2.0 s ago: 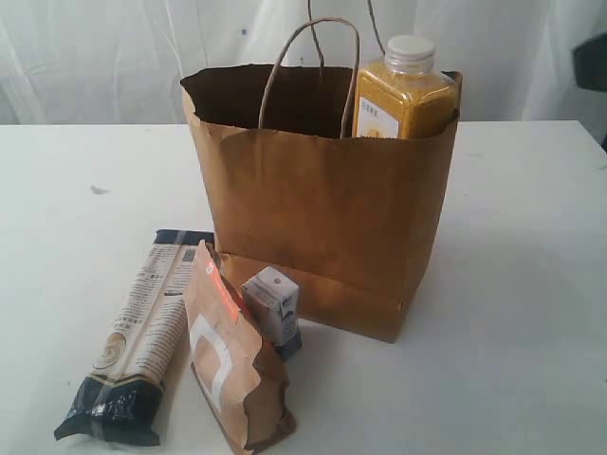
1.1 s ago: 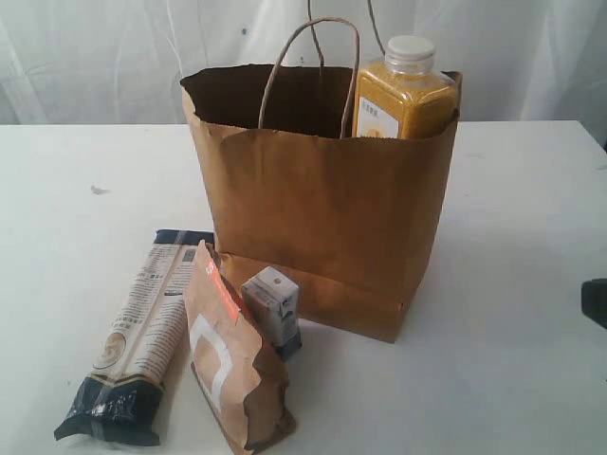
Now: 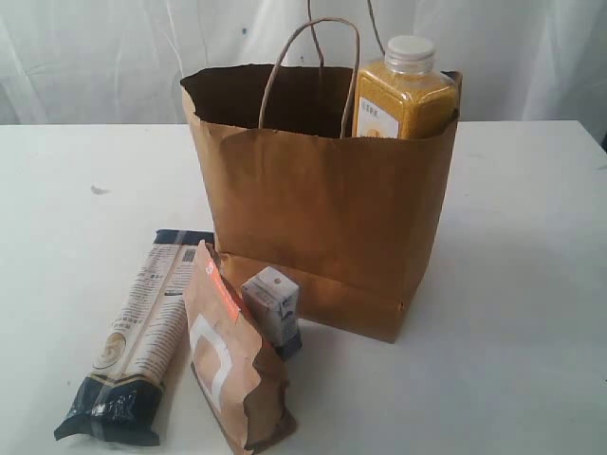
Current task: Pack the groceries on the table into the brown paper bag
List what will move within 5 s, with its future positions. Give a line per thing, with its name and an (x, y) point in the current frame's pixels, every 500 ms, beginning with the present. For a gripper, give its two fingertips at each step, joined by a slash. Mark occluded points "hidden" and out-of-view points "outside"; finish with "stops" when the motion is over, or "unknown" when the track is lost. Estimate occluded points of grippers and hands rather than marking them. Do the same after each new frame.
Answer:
robot's left gripper: outside outside outside outside outside outside outside outside outside (60, 145)/(116, 126) (220, 173)/(307, 144)
robot's right gripper: outside (594, 365)/(594, 365) stops

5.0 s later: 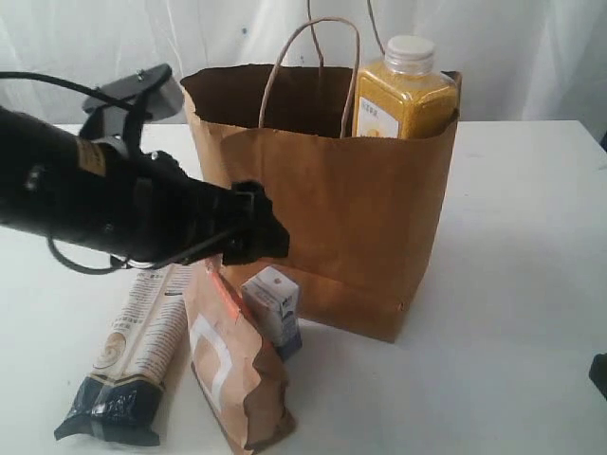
brown paper pouch with orange label: (234, 352) (234, 352) (224, 353) (184, 311) (130, 125) (161, 11) (232, 38) (235, 62) (238, 87) (245, 115) (256, 144)
small white and blue milk carton: (272, 314) (274, 314) (281, 315) (287, 315) stops
robot's left gripper: (220, 173)/(307, 144) (226, 239)/(313, 225) (221, 291)/(307, 285) (202, 253)/(249, 261) outside outside outside outside outside (242, 4)/(289, 14) outside/(293, 6)

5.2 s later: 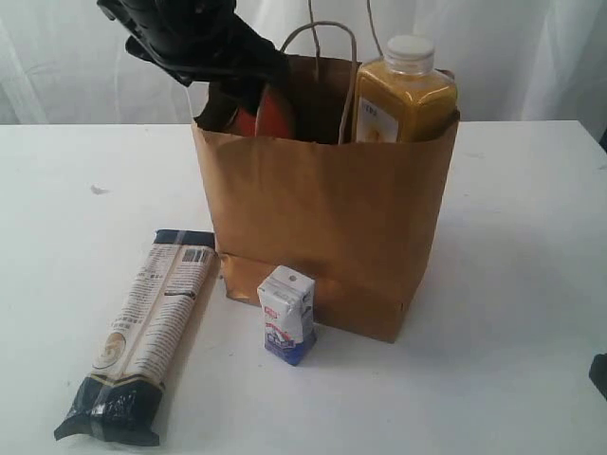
robot's left gripper: outside/(290, 1) outside outside (32, 119)/(36, 119) (120, 261)/(124, 261) (152, 224)/(156, 225) (151, 297)/(154, 300) (222, 291)/(226, 292) (291, 260)/(339, 279) (308, 249)/(376, 272) (286, 234)/(364, 266)

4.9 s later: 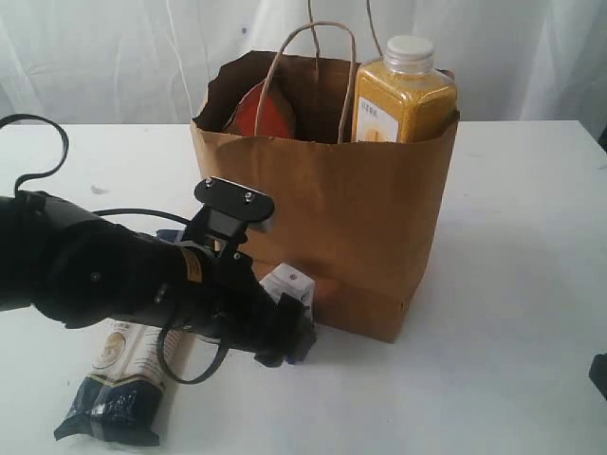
small white and blue milk carton: (287, 315) (287, 315) (287, 314) (279, 315) (253, 317) (201, 178) (179, 14) (238, 16) (282, 55) (297, 86) (297, 87)
robot's left gripper: (290, 236)/(359, 261) (286, 214)/(371, 252) (294, 222)/(357, 249) (296, 231)/(342, 252) (261, 219)/(310, 242) (142, 104)/(197, 122) outside outside outside outside outside

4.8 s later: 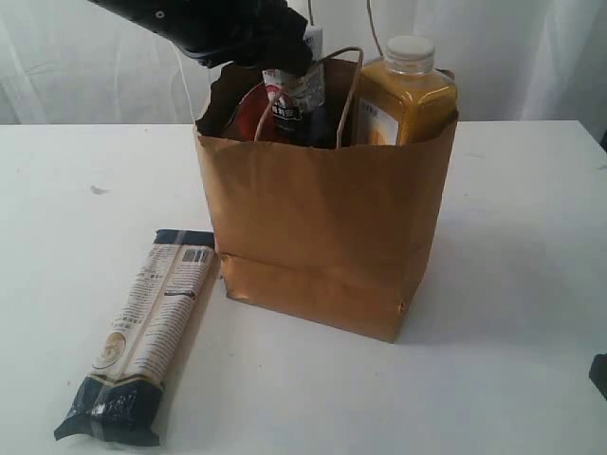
long noodle packet with dark blue ends: (144, 337) (144, 337) (144, 337) (144, 337) (144, 337) (144, 337) (144, 337) (141, 337) (122, 342) (76, 374) (47, 398)
robot's left gripper: outside outside outside outside outside (58, 142)/(142, 150) (140, 221)/(211, 225) (166, 262)/(232, 267) (172, 293)/(212, 299) (109, 344)/(150, 358) (81, 370)/(121, 379)

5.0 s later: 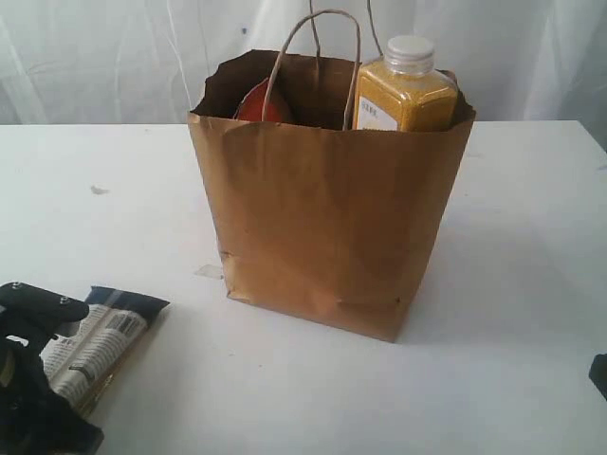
long noodle packet with dark blue ends: (47, 398) (66, 398) (66, 398) (66, 398) (66, 398) (66, 398) (71, 399) (72, 397) (54, 378) (51, 246) (52, 62)
robot's left gripper: (81, 370)/(121, 379) (83, 355)/(158, 366) (108, 252)/(183, 260) (113, 232)/(187, 242) (120, 228)/(209, 232) (124, 258)/(209, 254) (134, 275)/(217, 280) (159, 280)/(207, 280) (127, 254)/(170, 256) (36, 60)/(87, 51) outside

